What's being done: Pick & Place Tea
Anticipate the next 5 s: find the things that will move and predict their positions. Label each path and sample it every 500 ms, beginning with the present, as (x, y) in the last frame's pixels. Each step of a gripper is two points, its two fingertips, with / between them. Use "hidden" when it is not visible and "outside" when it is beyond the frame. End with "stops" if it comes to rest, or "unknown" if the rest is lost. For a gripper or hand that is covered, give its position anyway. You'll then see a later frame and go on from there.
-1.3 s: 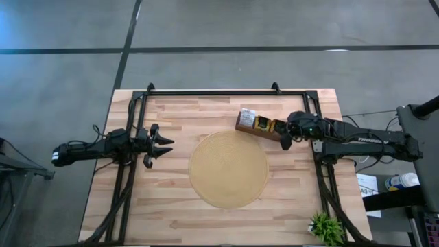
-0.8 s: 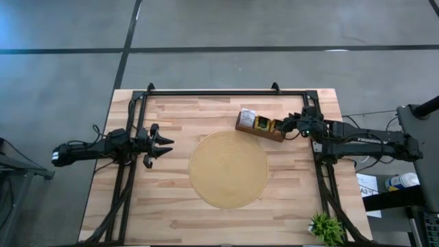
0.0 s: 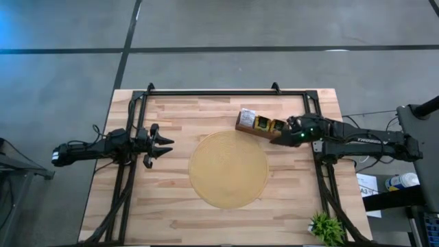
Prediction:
robot's right gripper: (270, 142)/(272, 142) (274, 158)/(275, 159) (274, 161)/(275, 162) (273, 155)/(273, 155) (271, 153)/(271, 153) (266, 137)/(266, 134) (265, 129)/(265, 124) (271, 130)/(271, 124) (278, 141)/(278, 136) (282, 152)/(281, 146) (281, 158)/(279, 152)

